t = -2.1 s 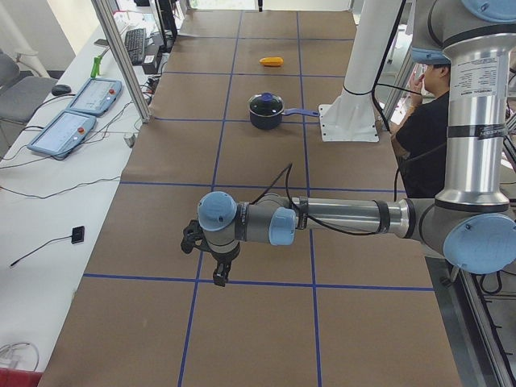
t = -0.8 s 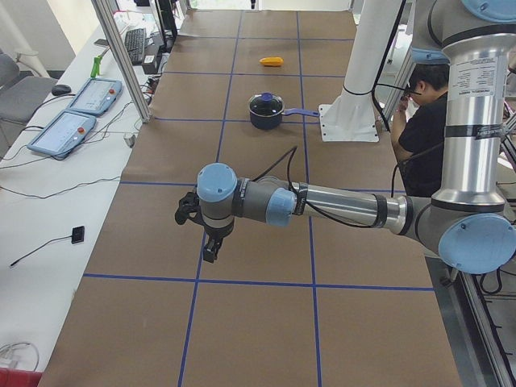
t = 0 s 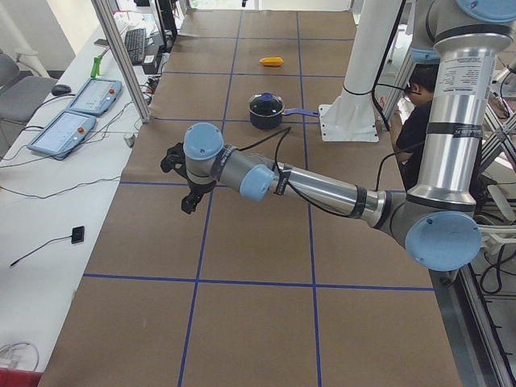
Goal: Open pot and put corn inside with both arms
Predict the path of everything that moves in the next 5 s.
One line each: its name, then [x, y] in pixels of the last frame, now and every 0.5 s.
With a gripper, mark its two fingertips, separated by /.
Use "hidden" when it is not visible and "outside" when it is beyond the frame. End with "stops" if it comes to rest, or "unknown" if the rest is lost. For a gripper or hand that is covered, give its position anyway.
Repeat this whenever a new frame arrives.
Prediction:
glass lid with blue knob: [266, 102] [266, 102] [266, 102] [266, 102] [266, 102] [266, 102] [266, 102] [264, 108] [258, 128] [251, 148] [249, 172]
robot's left gripper: [193, 208]/[210, 187] [201, 167]/[213, 148] [221, 134]/[227, 118] [245, 108]/[246, 95] [258, 101]/[258, 89] [263, 102]/[263, 91] [265, 105]/[265, 94] [265, 101]/[265, 93] [267, 98]/[269, 90] [248, 135]/[255, 126] [243, 182]/[254, 172]
robot's right gripper: [244, 10]/[242, 3] [243, 16]/[241, 10] [243, 18]/[241, 12] stops

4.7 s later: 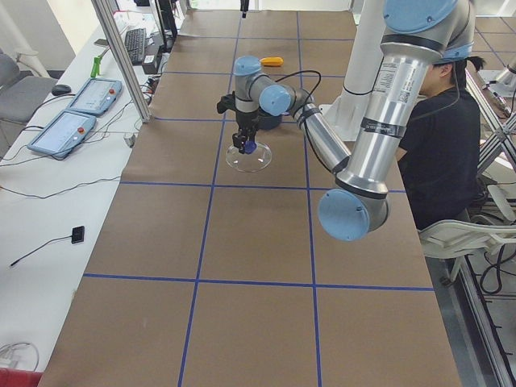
glass lid with blue knob: [248, 156] [249, 183] [250, 210] [251, 229] stops
robot's left gripper: [242, 153]/[251, 143] [244, 199]/[256, 188] [243, 224]/[255, 213] [243, 228]/[254, 218] [235, 227]/[252, 212] [212, 239]/[226, 219] [217, 286]/[224, 257] [224, 297]/[228, 266] [229, 299]/[232, 269] [233, 302]/[236, 271] [234, 302]/[237, 271]
robot's right gripper: [244, 21]/[243, 14] [244, 21]/[243, 15] [245, 21]/[243, 15] [245, 21]/[243, 15] [245, 21]/[243, 15] [245, 22]/[243, 16] [245, 24]/[244, 19] [254, 42]/[255, 36] [267, 59]/[267, 51] [271, 66]/[270, 58] [271, 68]/[270, 64]

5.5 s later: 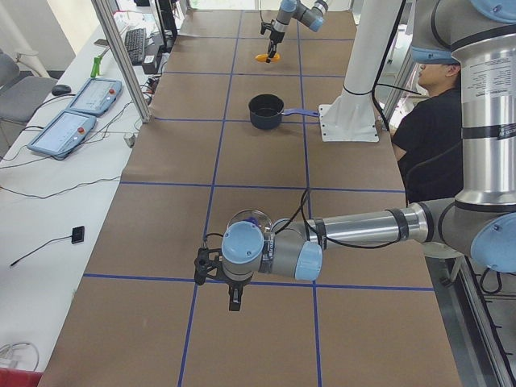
yellow corn cob: [268, 58] [252, 60] [251, 72] [258, 89] [265, 106] [267, 110] stops
robot's left gripper: [234, 302]/[237, 271] [239, 297]/[242, 267] [244, 279]/[250, 252] [246, 280]/[252, 253] [248, 282]/[254, 255] [252, 283]/[257, 255] [258, 282]/[263, 255] [249, 284]/[253, 257] [240, 281]/[246, 254] [242, 288]/[249, 260] [245, 291]/[252, 262]
robot's right gripper: [266, 65]/[266, 62] [249, 67]/[249, 63] [249, 78]/[250, 75] [264, 102]/[265, 98] [264, 108]/[267, 99] [247, 93]/[250, 84] [224, 53]/[226, 45] [229, 22]/[228, 14] [248, 5]/outside [263, 4]/outside [262, 4]/outside

